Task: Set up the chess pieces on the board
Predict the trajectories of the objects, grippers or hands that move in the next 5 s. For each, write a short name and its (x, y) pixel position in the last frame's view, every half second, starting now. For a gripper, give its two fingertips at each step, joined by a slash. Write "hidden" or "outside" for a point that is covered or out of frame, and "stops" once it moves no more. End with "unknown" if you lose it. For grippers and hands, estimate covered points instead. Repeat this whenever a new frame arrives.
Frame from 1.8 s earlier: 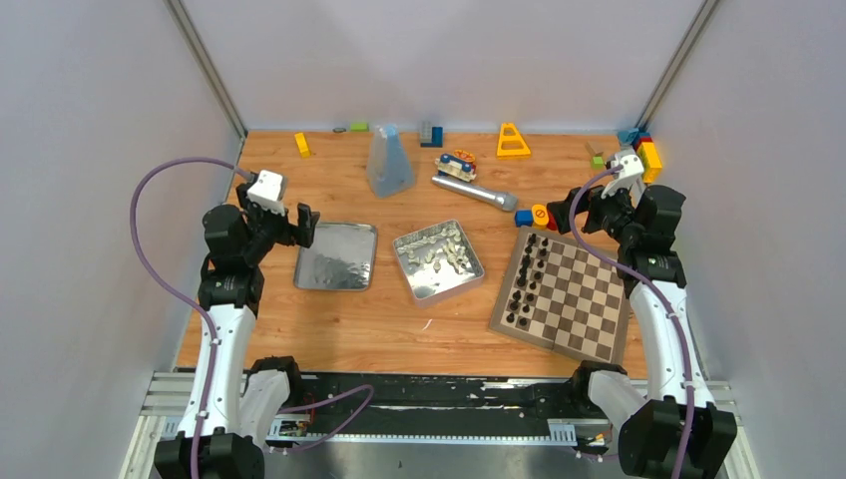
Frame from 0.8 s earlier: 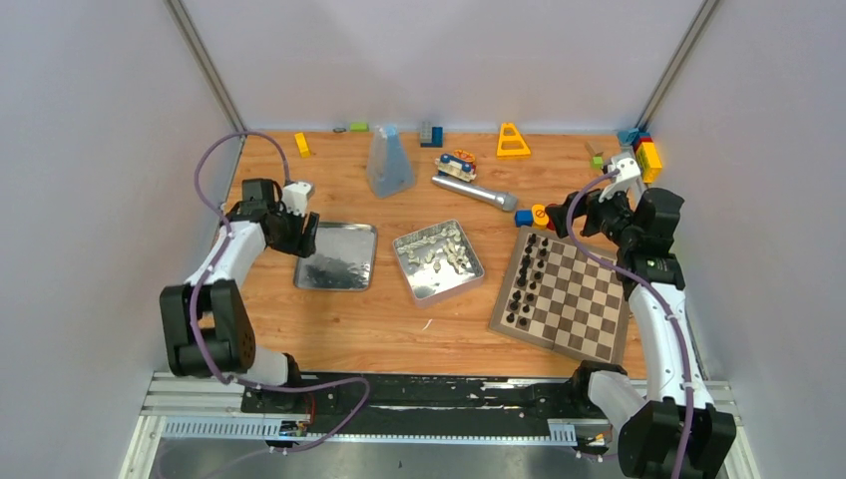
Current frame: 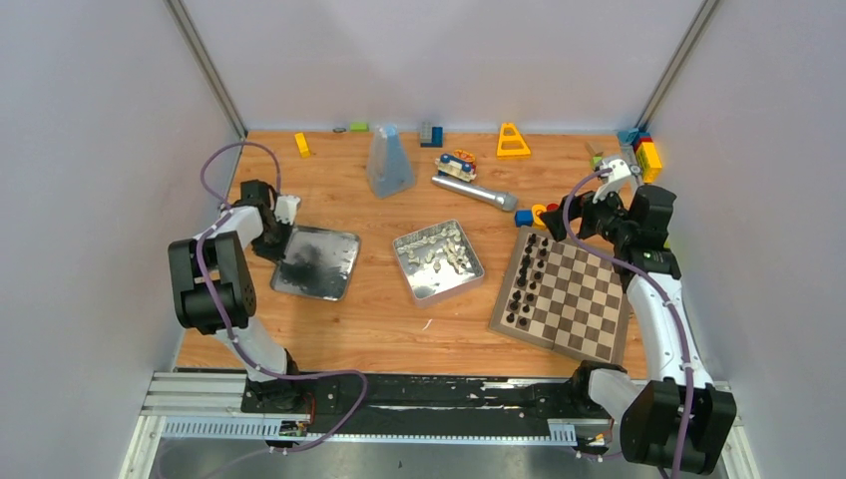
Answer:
flat silver tin lid: (316, 262) (309, 264) (302, 266) stops
metal tin of white chess pieces: (438, 261) (438, 261) (438, 261) (429, 261) (413, 262) (398, 262) (384, 263) stops
chessboard with black pieces: (562, 296) (562, 296) (562, 296) (562, 296) (562, 296) (562, 296) (562, 296) (562, 296) (557, 296) (547, 296) (541, 298)
white chess pawn: (419, 261) (419, 261) (419, 261) (410, 260) (395, 260) (379, 260) (366, 261) (365, 261) (365, 261) hidden hidden
white chess pawn: (443, 238) (443, 238) (443, 238) (435, 239) (420, 240) (406, 241) (391, 241) (390, 241) (390, 241) hidden (390, 241)
robot's left gripper: (278, 262)/(279, 262) (264, 247)/(290, 254) (372, 217)/(387, 232) (399, 238)/(405, 246) (387, 242)/(387, 242) (358, 238)/(358, 238) (343, 240)/(345, 244) (339, 223)/(347, 239) (330, 219)/(344, 240) (339, 228)/(353, 256) (428, 265)/(426, 305)
robot's right gripper: (541, 214)/(575, 201) (539, 218)/(571, 205) (537, 221)/(569, 209) (536, 223)/(567, 211) (537, 222)/(568, 211) (567, 235)/(605, 228) (601, 270)/(639, 271) (599, 287)/(635, 290) (595, 286)/(628, 288) (578, 287)/(608, 286) (573, 285)/(603, 286)

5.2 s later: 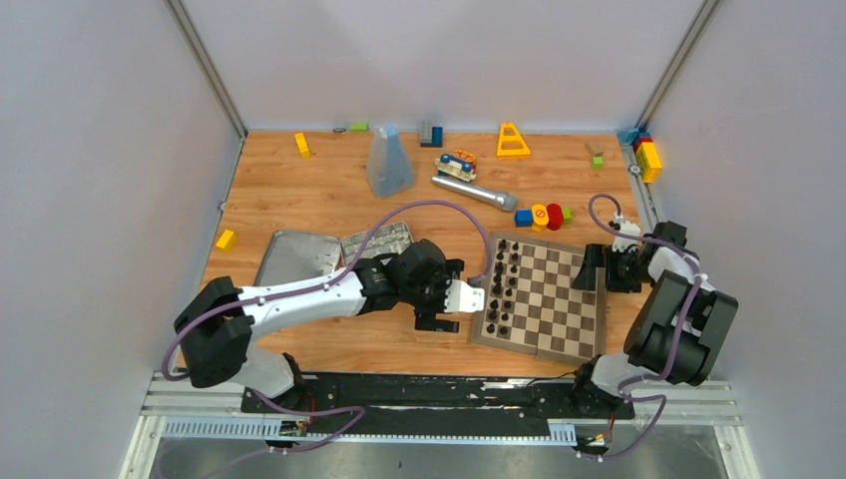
metal tin of white chess pieces: (383, 263) (383, 263) (383, 263) (383, 263) (382, 261) (382, 256) (383, 244) (383, 230) (373, 218) (365, 212) (364, 208)
chessboard with black pieces: (541, 298) (534, 297) (526, 295) (524, 295) (522, 296) (518, 297) (506, 299) (493, 300) (486, 302) (480, 302) (478, 302)
robot's left gripper: (450, 282)/(447, 321) (461, 295)/(460, 333) (408, 262)/(414, 299) (378, 264)/(384, 299) (374, 267)/(379, 298) (370, 277)/(372, 292) (365, 263)/(367, 272) (364, 252)/(366, 258) (362, 243)/(363, 245) (357, 236)/(360, 240) (347, 228)/(364, 253)
robot's right gripper: (573, 285)/(603, 286) (566, 284)/(596, 284) (550, 277)/(579, 273) (551, 278)/(582, 274) (564, 298)/(594, 293) (553, 303)/(578, 294) (538, 303)/(561, 292) (526, 300)/(550, 289) (520, 299)/(543, 287) (512, 294)/(536, 285) (510, 292)/(536, 284)

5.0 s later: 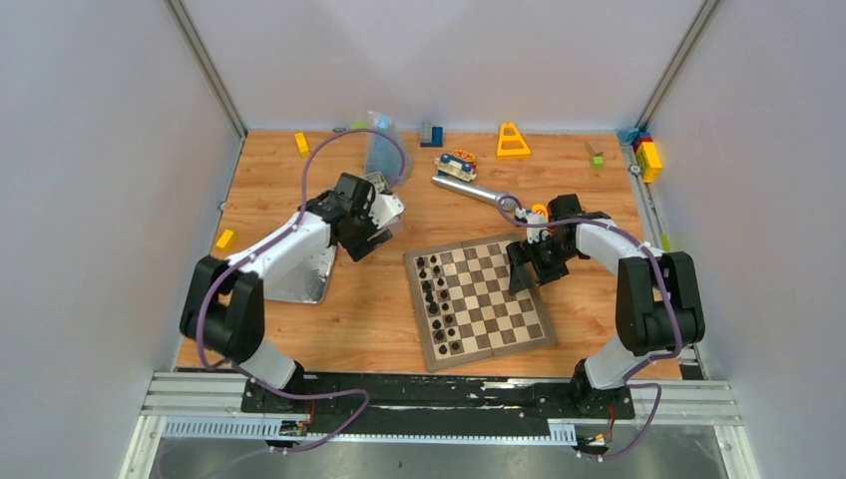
metal tin of white chess pieces: (364, 208) (364, 208) (364, 208) (364, 208) (362, 208) (356, 207) (351, 206) (347, 203) stops
chessboard with black pieces: (478, 302) (478, 302) (478, 302) (478, 302) (475, 302) (462, 300) (450, 299) (442, 299) stops
white chess pawn: hidden (350, 202) (350, 202) (350, 202) (350, 202) (345, 200) (340, 198) (337, 195) (334, 192) hidden hidden
robot's left gripper: (347, 227)/(363, 252) (376, 258)/(385, 290) (397, 253)/(402, 288) (396, 243)/(402, 277) (390, 235)/(399, 268) (378, 229)/(389, 261) (362, 227)/(376, 257) (355, 225)/(370, 255) (343, 222)/(360, 251) (330, 229)/(349, 259) (315, 205)/(341, 227)
robot's right gripper: (510, 292)/(536, 284) (511, 293)/(537, 284) (511, 294)/(536, 285) (510, 296)/(535, 285) (504, 297)/(530, 285) (493, 297)/(518, 285) (482, 299)/(506, 287) (477, 301)/(500, 289) (480, 297)/(504, 286) (496, 279)/(522, 268) (495, 271)/(519, 259)

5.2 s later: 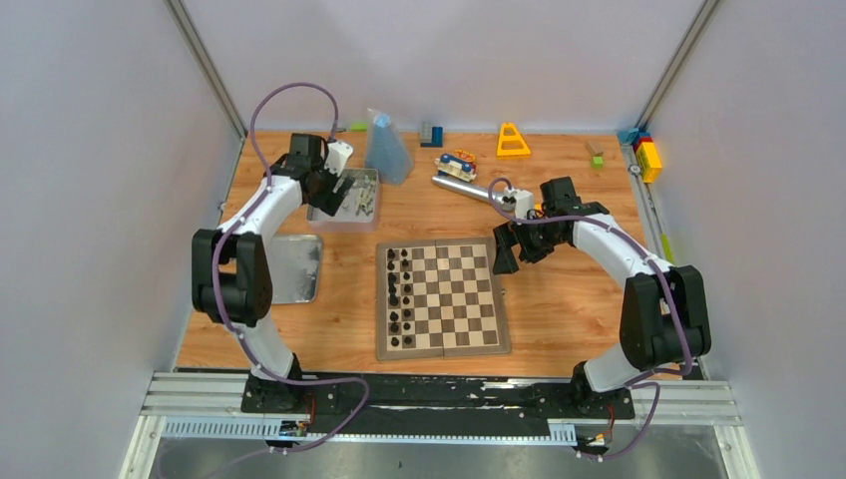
metal tin of white chess pieces: (344, 200) (344, 200) (344, 200) (340, 203) (338, 204) (342, 187) (426, 195) (499, 235) (558, 278) (562, 282) (561, 285)
white chess pawn: hidden (334, 192) (334, 192) (330, 194) (327, 193) (332, 177) (425, 186) (493, 229) (544, 273) (546, 277) (545, 282)
white chess pawn: (357, 183) (357, 183) (357, 183) (355, 186) (354, 186) (359, 170) (449, 185) (513, 223) (563, 260) (567, 263) (568, 266)
robot's left gripper: (307, 192)/(334, 207) (302, 199)/(322, 207) (308, 204)/(315, 206) (305, 201)/(305, 201) (305, 206)/(305, 206) (309, 188)/(309, 188) (391, 183)/(391, 183) (490, 234)/(490, 234) (535, 254)/(535, 254) (539, 260)/(539, 260) (544, 256)/(545, 259)
robot's right gripper: (494, 271)/(519, 259) (494, 271)/(519, 259) (495, 273)/(519, 261) (495, 273)/(519, 261) (495, 273)/(519, 261) (506, 265)/(531, 257) (562, 237)/(591, 241) (611, 236)/(642, 251) (618, 238)/(648, 254) (614, 242)/(644, 258) (608, 247)/(637, 261)

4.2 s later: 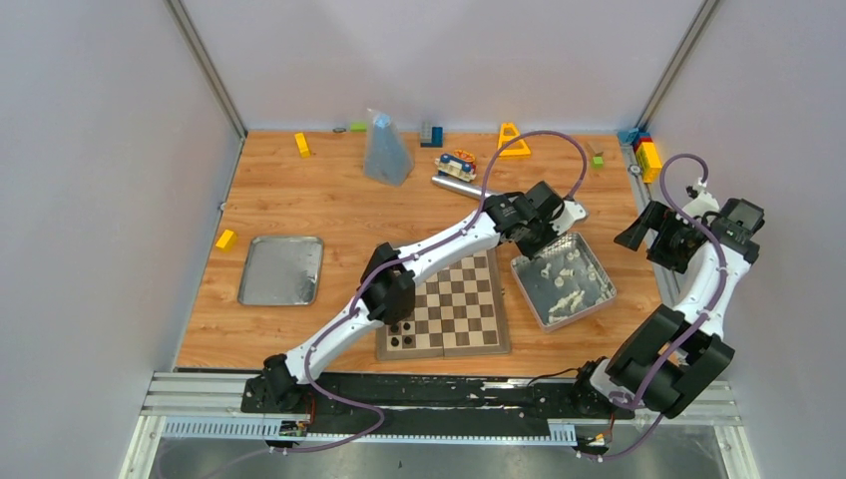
white chess pawn: (547, 274) (546, 279) (544, 284) (543, 286) (543, 286) (543, 286) hidden hidden hidden (520, 251) (517, 254)
robot's left gripper: (541, 255)/(541, 255) (541, 258)/(541, 258) (545, 251)/(549, 261) (524, 226)/(535, 257) (449, 203)/(463, 237) (417, 205)/(433, 238) (414, 208)/(430, 240) (410, 206)/(427, 238) (414, 199)/(433, 228) (480, 218)/(490, 233) (510, 239)/(518, 249)
robot's right gripper: (617, 239)/(648, 255) (612, 244)/(641, 259) (606, 246)/(635, 260) (589, 255)/(618, 258) (540, 274)/(557, 263) (540, 285)/(549, 277) (540, 292)/(548, 284) (543, 294)/(547, 289) (540, 268)/(545, 263) (520, 262)/(524, 257) (516, 263)/(520, 258)

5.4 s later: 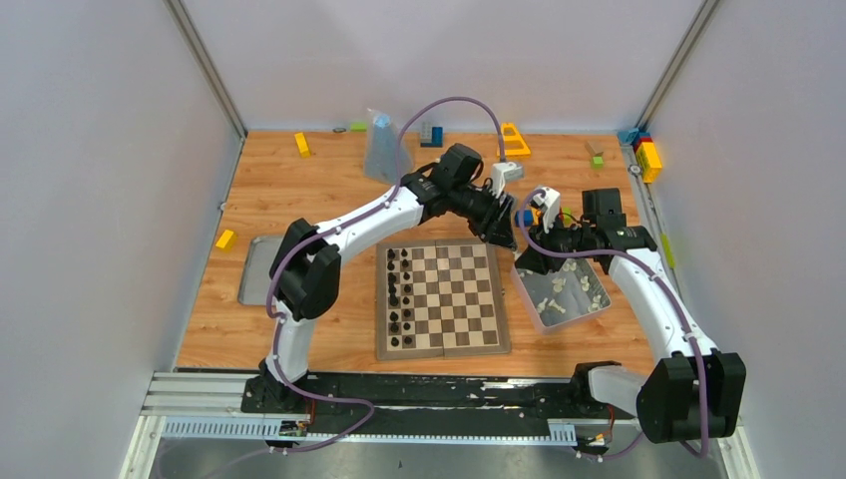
white chess pawn: (517, 254) (517, 254) (501, 252) (492, 251) hidden hidden hidden hidden hidden (482, 271) (482, 271)
white chess pawn: (568, 267) (568, 267) hidden hidden (568, 267) (568, 268) (565, 269) (563, 271) (550, 257) (531, 225) (524, 199)
robot's left gripper: (511, 241)/(518, 249) (518, 249)/(519, 250) (513, 247)/(513, 247) (487, 261)/(487, 261) (490, 262)/(490, 262) (489, 269)/(489, 269) (489, 270)/(489, 270) (485, 259)/(492, 279) (483, 236)/(492, 266) (481, 200)/(500, 224) (504, 203)/(524, 219)
robot's right gripper: (516, 263)/(520, 258) (517, 263)/(521, 258) (524, 267)/(529, 263) (546, 256)/(552, 254) (550, 253)/(557, 251) (552, 254)/(559, 253) (553, 255)/(559, 253) (553, 259)/(559, 258) (543, 257)/(548, 256) (524, 200)/(526, 201) (524, 181)/(525, 184)

